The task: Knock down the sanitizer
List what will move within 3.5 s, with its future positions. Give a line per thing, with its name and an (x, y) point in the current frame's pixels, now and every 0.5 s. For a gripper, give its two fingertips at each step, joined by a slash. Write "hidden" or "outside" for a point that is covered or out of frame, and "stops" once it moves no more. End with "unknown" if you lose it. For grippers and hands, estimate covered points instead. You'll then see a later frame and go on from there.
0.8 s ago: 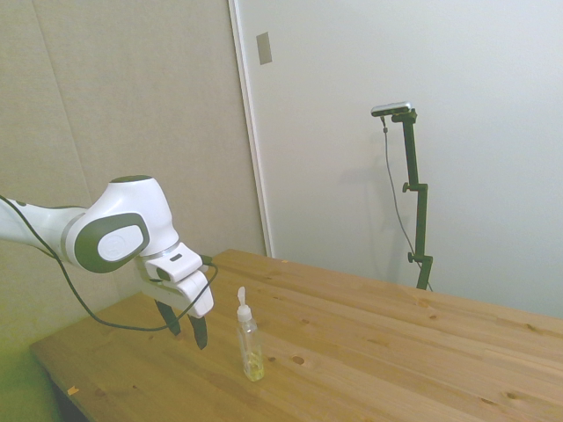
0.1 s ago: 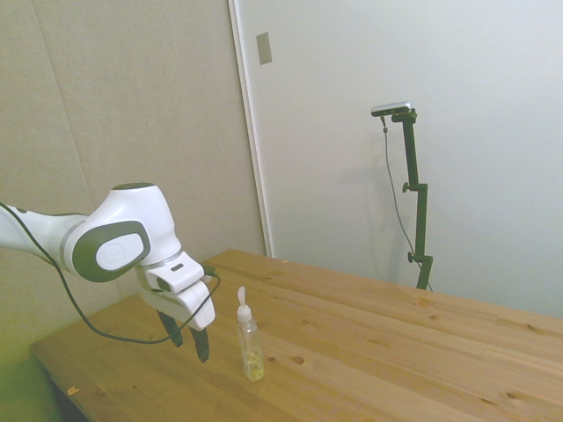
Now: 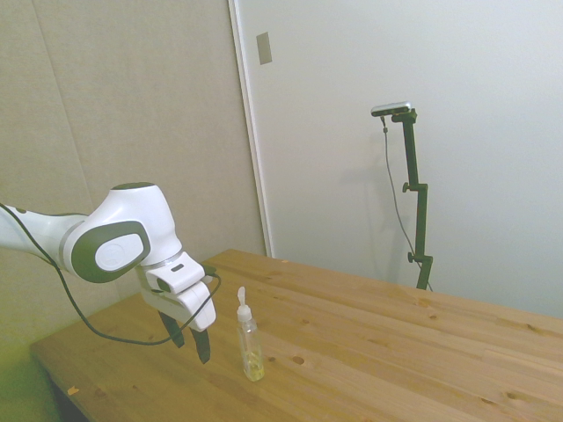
clear sanitizer pump bottle: (250, 340) (250, 340) (250, 340) (250, 340) (274, 344) (277, 339) stops
gripper: (205, 355)/(183, 341) (211, 354)/(196, 343) (219, 345)/(212, 340) (231, 339)/(231, 339) (262, 328)/(262, 328) (272, 317)/(272, 317) (283, 310)/(283, 310) (281, 311)/(278, 308)

